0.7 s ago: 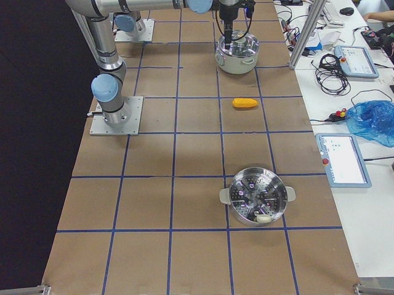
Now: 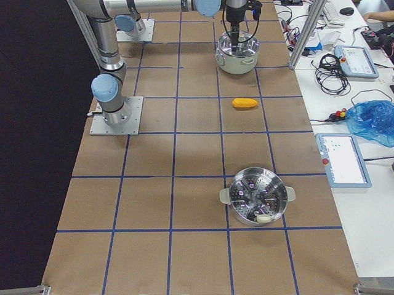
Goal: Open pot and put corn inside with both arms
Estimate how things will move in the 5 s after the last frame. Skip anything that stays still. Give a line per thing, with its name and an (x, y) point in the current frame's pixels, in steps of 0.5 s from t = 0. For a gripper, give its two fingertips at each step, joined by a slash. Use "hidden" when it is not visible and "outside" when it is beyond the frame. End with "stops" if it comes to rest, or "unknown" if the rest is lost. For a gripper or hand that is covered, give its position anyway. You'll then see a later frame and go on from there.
yellow corn cob: (245, 103) (245, 103) (245, 103) (245, 103) (245, 103) (247, 99) (253, 86) (252, 72) (248, 57) (245, 48) (243, 52)
glass pot lid: (238, 43) (238, 43) (238, 43) (238, 43) (238, 43) (239, 36) (240, 16) (238, 11) (236, 15) (233, 22) (233, 29)
right gripper: (235, 52)/(234, 47) (247, 71)/(247, 66) (252, 86)/(251, 81) (249, 97)/(249, 91) (246, 103)/(245, 98) (246, 103)/(245, 98) (251, 90)/(251, 86) (251, 76)/(251, 72) (247, 61)/(247, 57) (244, 51)/(243, 47) (241, 54)/(240, 49)
left gripper: outside outside outside (236, 18)/(236, 14) (240, 32)/(240, 28) (242, 34)/(242, 30) (241, 13)/(241, 10) (239, 7)/(239, 5) (236, 12)/(236, 9) (234, 18)/(234, 16) (233, 26)/(233, 22)

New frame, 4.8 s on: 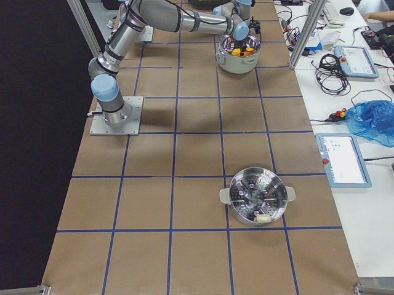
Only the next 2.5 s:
right gripper: (242, 55)/(241, 51) (239, 51)/(238, 46) (235, 46)/(235, 42) (229, 44)/(228, 40) (217, 48)/(217, 43) (209, 50)/(209, 45)

